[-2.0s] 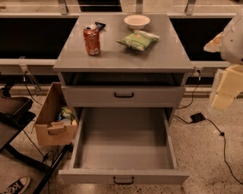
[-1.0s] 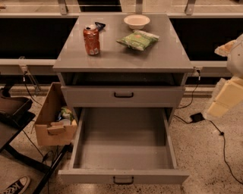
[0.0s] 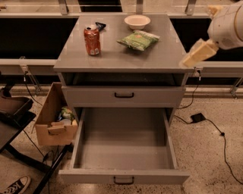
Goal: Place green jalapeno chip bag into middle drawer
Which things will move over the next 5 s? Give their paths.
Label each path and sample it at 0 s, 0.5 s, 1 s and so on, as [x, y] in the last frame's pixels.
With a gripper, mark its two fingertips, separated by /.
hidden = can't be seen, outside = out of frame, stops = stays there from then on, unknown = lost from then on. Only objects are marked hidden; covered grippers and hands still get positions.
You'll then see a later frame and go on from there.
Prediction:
green jalapeno chip bag: [138, 40] [138, 40] [138, 40] [138, 40] [138, 40] [138, 40] [138, 41] [139, 41] [140, 38] [142, 36] [145, 31]
robot gripper: [181, 65]/[208, 8] [178, 61]/[206, 2] [167, 60]/[198, 7] [142, 52]/[172, 11] [128, 48]/[155, 16] [121, 47]/[143, 23] [122, 43]/[131, 33] [126, 37]/[130, 34] [128, 30]/[131, 27] [130, 22]/[133, 19] [137, 10]/[139, 7]

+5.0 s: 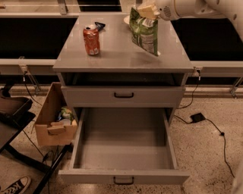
green jalapeno chip bag: [145, 31] [162, 26] [186, 41] [182, 66] [178, 92] [172, 111] [163, 116] [159, 121] [155, 125] [155, 128] [154, 137]
robot gripper: [137, 10]/[139, 7] [158, 1]/[160, 0] [182, 6]/[184, 1] [180, 39]/[181, 35] [177, 72]/[178, 69] [172, 97]/[173, 94] [162, 104]/[164, 101] [159, 110]/[160, 107] [155, 115]/[156, 112] stops

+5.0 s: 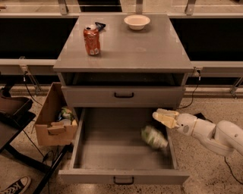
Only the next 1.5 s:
green jalapeno chip bag: [154, 137] [144, 152] stops
robot gripper: [153, 115]/[158, 110] [152, 123]/[167, 109] [158, 124]/[173, 107] [164, 124]/[178, 105]

